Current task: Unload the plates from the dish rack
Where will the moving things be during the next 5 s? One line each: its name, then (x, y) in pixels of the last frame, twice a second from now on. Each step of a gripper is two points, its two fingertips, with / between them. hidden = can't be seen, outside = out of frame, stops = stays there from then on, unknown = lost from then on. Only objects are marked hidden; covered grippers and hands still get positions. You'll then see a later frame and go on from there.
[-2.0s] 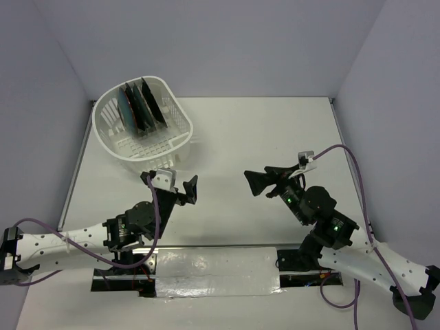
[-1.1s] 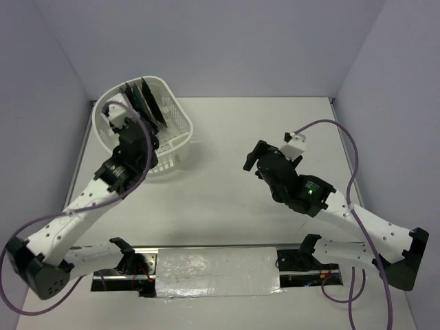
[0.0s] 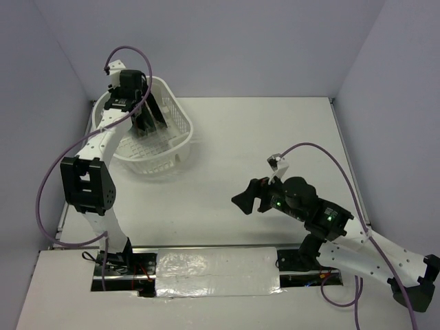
plain teal plate: (127, 111) (127, 111) (127, 111) (127, 111) (127, 110) (128, 109) (129, 108) (127, 105) (123, 103) (127, 76) (154, 72)
robot's left gripper: (122, 104)/(129, 100) (124, 108)/(132, 104) (123, 109)/(130, 106) (122, 108)/(128, 106) (121, 107)/(127, 105) (120, 110)/(128, 106) (118, 110)/(124, 108) (113, 107)/(118, 106) (110, 103)/(115, 102) (101, 74)/(105, 72) (124, 70)/(127, 68)

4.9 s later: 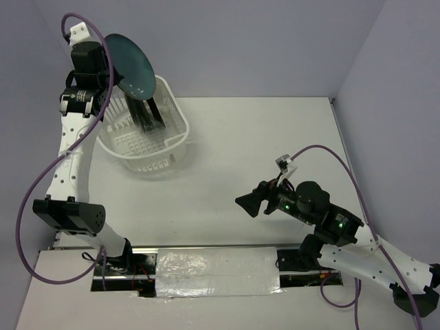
plain teal plate: (129, 67) (221, 87) (237, 122) (243, 131) (247, 140) (245, 142) stops
robot's left gripper: (109, 70)/(113, 68) (197, 84)/(200, 83) (220, 119)/(223, 119) (225, 124)/(228, 124) (232, 133)/(235, 133) (219, 138)/(225, 137) (212, 133)/(221, 132) (203, 94)/(213, 95) (134, 86)/(142, 84) (125, 93)/(133, 91) (127, 101)/(135, 99)
robot's right gripper: (235, 198)/(251, 190) (235, 198)/(251, 190) (242, 194)/(257, 186) (243, 194)/(258, 186) (243, 195)/(259, 186) (244, 195)/(259, 186) (244, 195)/(259, 186) (243, 195)/(259, 187) (243, 198)/(257, 189) stops

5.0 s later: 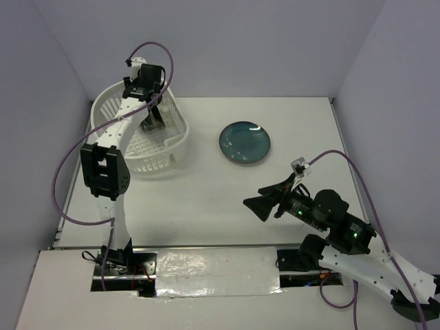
beige plate with dark striped rim: (135, 106) (135, 106) (135, 107) (134, 105) (131, 99) (132, 77) (167, 105) (214, 168) (227, 187) (235, 195) (237, 197)
robot's left gripper: (127, 100)/(135, 99) (127, 103)/(134, 101) (128, 105)/(130, 105) (126, 102)/(128, 102) (122, 96)/(124, 96) (103, 67)/(106, 67) (162, 90)/(165, 90) (197, 159)/(199, 159) (212, 177)/(214, 177) (220, 185)/(222, 185) (214, 185)/(224, 186)
robot's right gripper: (242, 199)/(256, 189) (242, 199)/(256, 189) (241, 199)/(256, 189) (241, 199)/(256, 189) (241, 199)/(255, 190) (238, 199)/(253, 190) (242, 194)/(258, 186) (251, 190)/(267, 183) stops

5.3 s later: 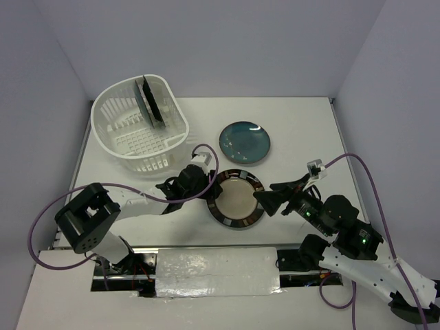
robot's left gripper: (209, 187)/(222, 189) (205, 184)/(221, 186) (203, 133)/(219, 133) (140, 100)/(151, 97) (124, 93)/(135, 90) (134, 99)/(144, 95) (136, 101)/(145, 98) (132, 101)/(140, 99) (133, 102)/(135, 102) stops

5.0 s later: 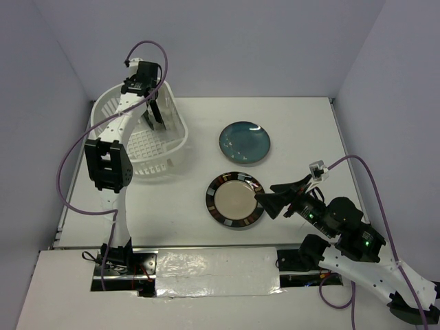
teal plate with white speckles: (143, 105) (144, 100) (143, 91) (129, 84) (153, 88) (217, 119) (237, 132) (241, 136) (241, 134) (241, 136) (242, 139)
robot's left gripper: (133, 100)/(136, 100) (131, 93)/(134, 92) (129, 83)/(132, 82) (113, 77)/(116, 77) (113, 55)/(116, 54) (212, 102)/(214, 102) (222, 116)/(225, 116) (227, 124)/(229, 124) (225, 123)/(229, 123) (221, 127)/(227, 127) (220, 131)/(229, 131)

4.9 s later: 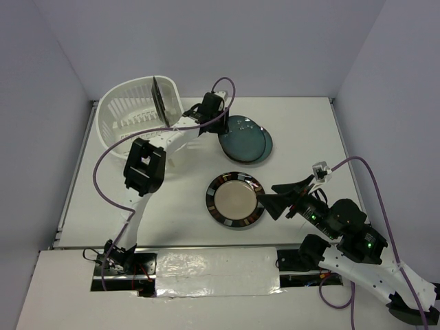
robot's left gripper: (220, 130)/(229, 130) (219, 134)/(229, 135) (220, 132)/(233, 133) (221, 130)/(235, 132) (223, 130)/(239, 132) (219, 124)/(235, 127) (175, 80)/(189, 80) (148, 89)/(160, 88) (151, 98)/(160, 97) (154, 96)/(157, 96) (150, 94)/(153, 94)

